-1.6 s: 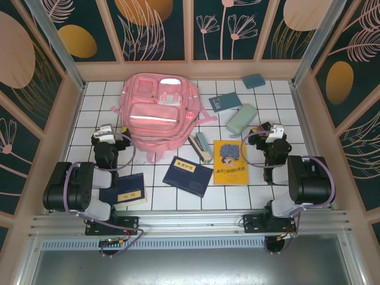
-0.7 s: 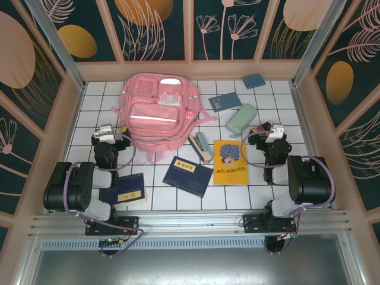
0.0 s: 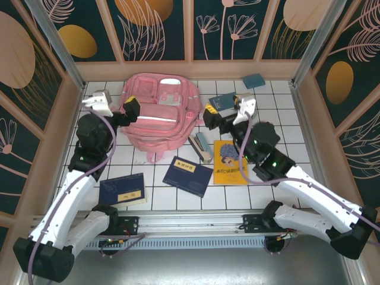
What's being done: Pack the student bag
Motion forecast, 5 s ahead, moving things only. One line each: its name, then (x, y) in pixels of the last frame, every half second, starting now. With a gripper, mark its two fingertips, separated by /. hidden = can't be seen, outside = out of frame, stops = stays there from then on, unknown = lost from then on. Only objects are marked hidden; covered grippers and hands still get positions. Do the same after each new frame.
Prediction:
pink backpack: (160, 113) (160, 113) (160, 113) (160, 113) (159, 113) (152, 113) (144, 113) (144, 113) (146, 112) (155, 109) (149, 108)
robot's left gripper: (109, 99)/(132, 97) (122, 111)/(143, 105) (134, 115)/(153, 111) (149, 117)/(169, 117) (157, 121)/(175, 121) (152, 122)/(172, 123) (137, 134)/(157, 129) (127, 159)/(144, 147) (128, 154)/(143, 144) (122, 137)/(139, 128) (124, 136)/(140, 126)
robot's right gripper: (209, 104)/(234, 97) (210, 102)/(231, 104) (192, 112)/(208, 115) (194, 113)/(208, 118) (192, 111)/(203, 116) (176, 116)/(184, 120) (187, 112)/(197, 118) (181, 106)/(190, 112) (184, 109)/(184, 109) (192, 116)/(192, 116) (184, 118)/(184, 118)

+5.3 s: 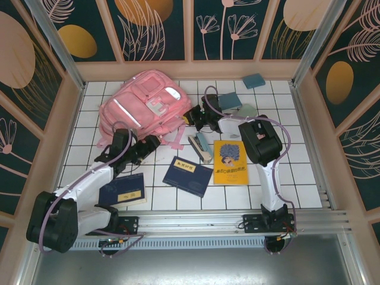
robot's left gripper: (146, 153)/(158, 142) (157, 146)/(162, 137) (160, 143)/(164, 135) (162, 143)/(166, 135) (163, 137)/(166, 130) (164, 136)/(165, 134) (165, 138)/(165, 138) (164, 143)/(164, 143) (161, 144)/(161, 144) (155, 142)/(155, 142) (154, 140)/(154, 140)
robot's right gripper: (183, 118)/(183, 118) (182, 113)/(182, 113) (181, 113)/(181, 113) (181, 110)/(181, 110) (180, 110)/(180, 110) (180, 111)/(180, 111) (182, 112)/(182, 112) (187, 112)/(187, 112) (191, 105)/(191, 105) (190, 104)/(190, 105) (202, 94)/(210, 103)

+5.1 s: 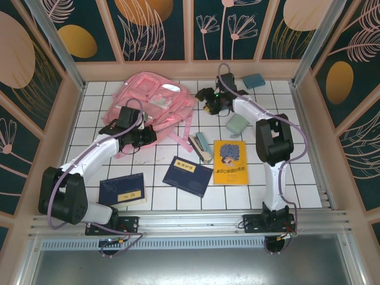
robot's left gripper: (154, 138)/(155, 138) (161, 133)/(161, 133) (160, 134)/(160, 134) (157, 136)/(157, 136) (155, 133)/(155, 133) (156, 137)/(156, 137) (166, 132)/(166, 132) (168, 133)/(168, 132) (165, 134)/(165, 134) (164, 131)/(164, 131) (164, 131)/(164, 131)
robot's right gripper: (197, 99)/(204, 108) (171, 112)/(176, 120) (175, 119)/(175, 119) (183, 115)/(184, 115) (187, 108)/(187, 108) (178, 101)/(183, 105) (195, 92)/(204, 100) (176, 111)/(182, 119) (170, 115)/(176, 122) (170, 115)/(176, 123) (170, 116)/(173, 120)

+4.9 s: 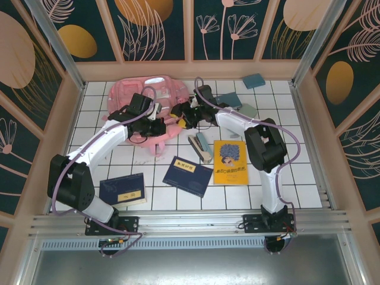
robot's left gripper: (164, 131)/(164, 131) (162, 132)/(162, 132) (161, 134)/(161, 134) (159, 134)/(159, 134) (164, 134)/(164, 134) (174, 132)/(174, 132) (174, 132)/(174, 132) (170, 132)/(170, 132) (168, 134)/(168, 134) (167, 137)/(167, 137) (164, 138)/(164, 138)
robot's right gripper: (170, 115)/(176, 123) (171, 114)/(171, 114) (176, 115)/(176, 115) (177, 111)/(177, 111) (177, 102)/(185, 108) (188, 112)/(198, 123) (182, 121)/(189, 129) (185, 122)/(185, 122) (187, 120)/(187, 120) (187, 119)/(187, 119) (187, 117)/(191, 122)

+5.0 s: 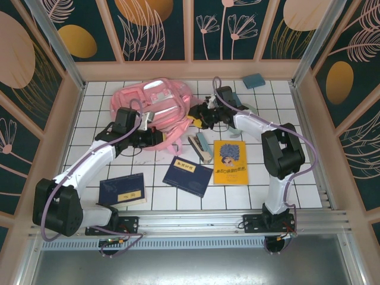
pink backpack: (151, 113) (151, 116) (150, 117) (150, 118) (148, 117) (146, 117) (145, 117) (146, 117) (147, 119) stops
robot's left gripper: (163, 138)/(164, 138) (160, 144)/(160, 144) (160, 147)/(160, 147) (159, 148)/(159, 148) (159, 148)/(159, 148) (157, 147)/(157, 147) (156, 144)/(156, 144) (163, 139)/(163, 139) (162, 145)/(162, 145) (158, 150)/(159, 150) (158, 151)/(158, 151)
robot's right gripper: (187, 116)/(192, 122) (184, 113)/(192, 119) (173, 124)/(181, 130) (179, 126)/(187, 132) (175, 128)/(176, 130) (177, 118)/(177, 118) (179, 117)/(181, 118) (183, 116)/(191, 110) (175, 150)/(177, 133) (169, 153)/(169, 136) (167, 151)/(166, 134)

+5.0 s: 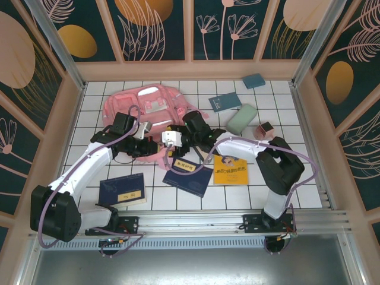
robot's left gripper: (158, 151)/(158, 151) (156, 151)/(156, 151) (157, 147)/(163, 146) (157, 151)/(163, 148) (157, 149)/(162, 145) (141, 134)/(151, 134) (136, 124)/(151, 136) (154, 129)/(159, 143) (162, 131)/(164, 141) (164, 131)/(164, 134) (157, 133)/(157, 134)
robot's right gripper: (167, 151)/(166, 134) (163, 145)/(163, 145) (170, 144)/(170, 143) (170, 143)/(170, 142) (167, 142)/(167, 141) (166, 141)/(166, 140) (168, 131)/(169, 130) (167, 132)/(168, 131) (166, 134)/(166, 133) (165, 135)/(165, 134) (163, 135)/(163, 134)

